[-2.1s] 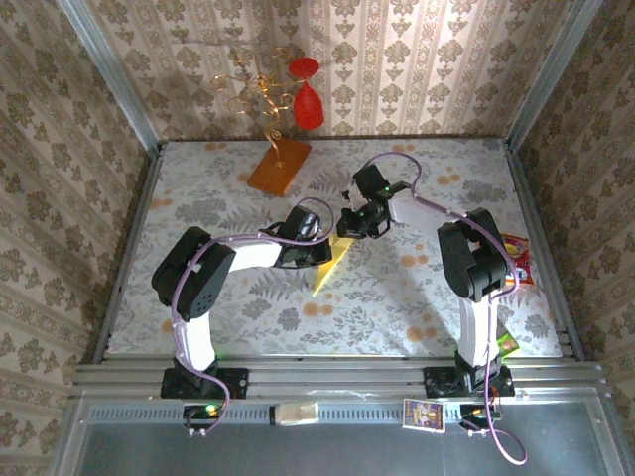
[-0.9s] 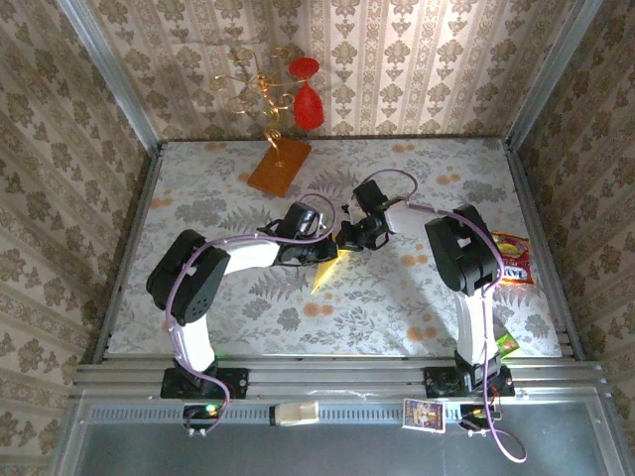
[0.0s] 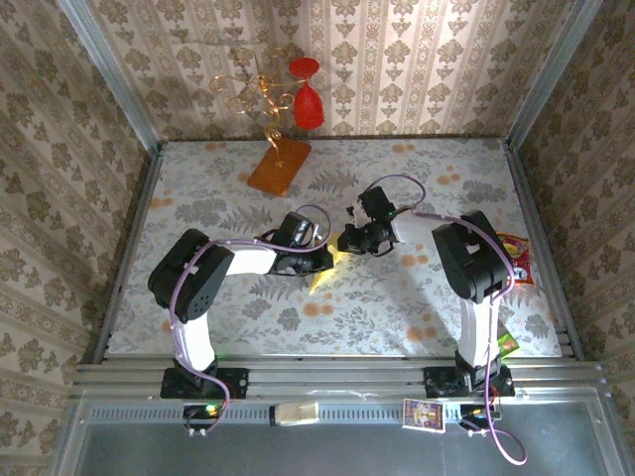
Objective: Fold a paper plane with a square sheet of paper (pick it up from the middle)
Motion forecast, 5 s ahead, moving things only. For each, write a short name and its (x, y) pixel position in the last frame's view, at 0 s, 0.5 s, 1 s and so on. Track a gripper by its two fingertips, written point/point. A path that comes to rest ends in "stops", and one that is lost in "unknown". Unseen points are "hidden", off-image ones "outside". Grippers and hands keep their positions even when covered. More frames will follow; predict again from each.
robot's left gripper: (332, 265)/(333, 265) (332, 265)/(332, 265) (330, 266)/(331, 266) (331, 265)/(331, 265) (331, 268)/(331, 267) (317, 290)/(317, 290) (325, 266)/(325, 266) (324, 268)/(324, 268) (324, 268)/(325, 268) (286, 236)/(305, 228) (246, 251)/(273, 239)
robot's right gripper: (340, 248)/(341, 249) (335, 254)/(336, 254) (335, 253)/(336, 253) (335, 252)/(336, 252) (335, 252)/(336, 252) (334, 258)/(334, 258) (333, 258)/(334, 258) (343, 248)/(343, 248) (360, 229)/(361, 229) (349, 231)/(366, 235) (323, 251)/(355, 253)

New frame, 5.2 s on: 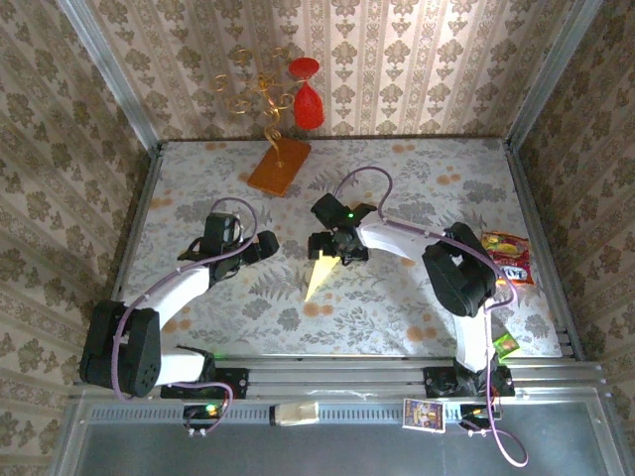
yellow folded paper: (328, 260) (328, 260) (328, 261) (330, 261) (329, 256) (320, 249) (335, 258) (337, 259) (338, 259) (336, 253) (334, 251)
robot's left gripper: (245, 254)/(273, 242) (246, 257)/(274, 246) (249, 259)/(276, 248) (250, 259)/(277, 248) (248, 256)/(276, 245) (244, 247)/(271, 234) (272, 252)/(298, 241) (306, 253)/(331, 247) (318, 250)/(328, 248) (320, 247)/(321, 247) (315, 249)/(316, 248)
robot's right gripper: (319, 253)/(353, 253) (324, 258)/(356, 257) (334, 257)/(353, 258) (338, 260)/(345, 260) (345, 251)/(346, 251) (319, 239)/(319, 239) (346, 257)/(347, 257) (348, 257)/(349, 258) (348, 257)/(349, 258) (350, 248)/(350, 248) (352, 246)/(353, 246)

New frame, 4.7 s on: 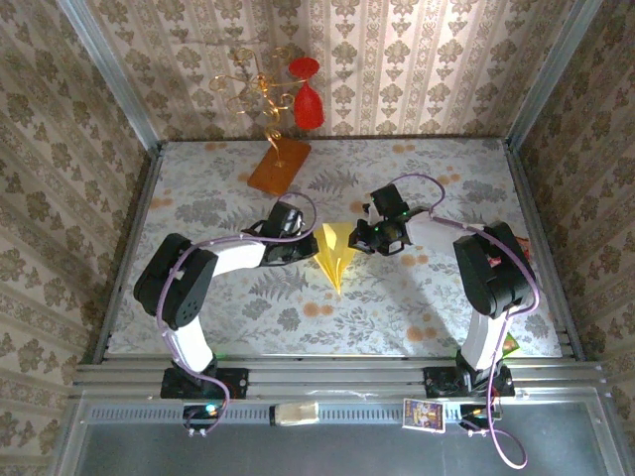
robot's left gripper: (316, 248)/(316, 248) (312, 249)/(315, 248) (308, 253)/(313, 252) (307, 254)/(313, 251) (316, 244)/(325, 242) (326, 262)/(339, 261) (334, 264)/(347, 264) (334, 270)/(348, 271) (331, 268)/(342, 269) (334, 267)/(341, 268) (336, 269)/(340, 269)

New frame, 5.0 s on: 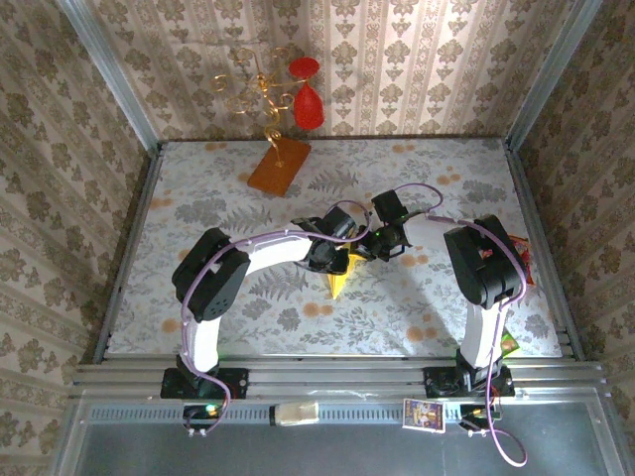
yellow folded paper: (339, 258) (336, 254) (331, 250) (326, 247) (323, 240) (325, 229) (327, 218) (328, 217) (328, 215) (325, 214) (322, 213)
robot's left gripper: (336, 269)/(340, 269) (333, 263)/(334, 263) (319, 245)/(320, 245) (317, 251)/(320, 252) (316, 253)/(322, 254) (317, 249)/(325, 250) (320, 227)/(329, 228) (319, 225)/(330, 226) (319, 225)/(330, 224) (311, 202)/(330, 200) (203, 221)/(239, 209)
robot's right gripper: (352, 253)/(354, 253) (357, 242)/(372, 250) (370, 238)/(389, 249) (370, 237)/(388, 248) (369, 237)/(388, 248) (369, 237)/(388, 248) (369, 236)/(389, 248) (369, 236)/(389, 247) (369, 236)/(389, 247) (380, 224)/(404, 236) (439, 202)/(476, 215)

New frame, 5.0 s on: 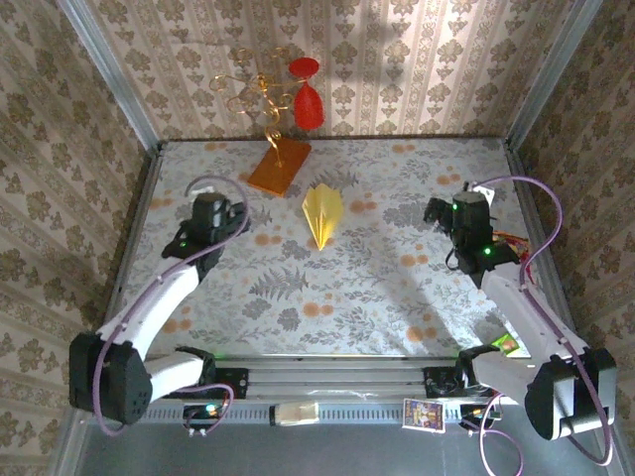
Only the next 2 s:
robot's left gripper: (201, 221)/(237, 210) (159, 246)/(194, 233) (179, 233)/(214, 228) (188, 230)/(222, 228) (192, 223)/(227, 223)
robot's right gripper: (440, 203)/(477, 216) (450, 227)/(487, 236) (436, 215)/(471, 219) (428, 219)/(462, 220) (428, 218)/(462, 220)

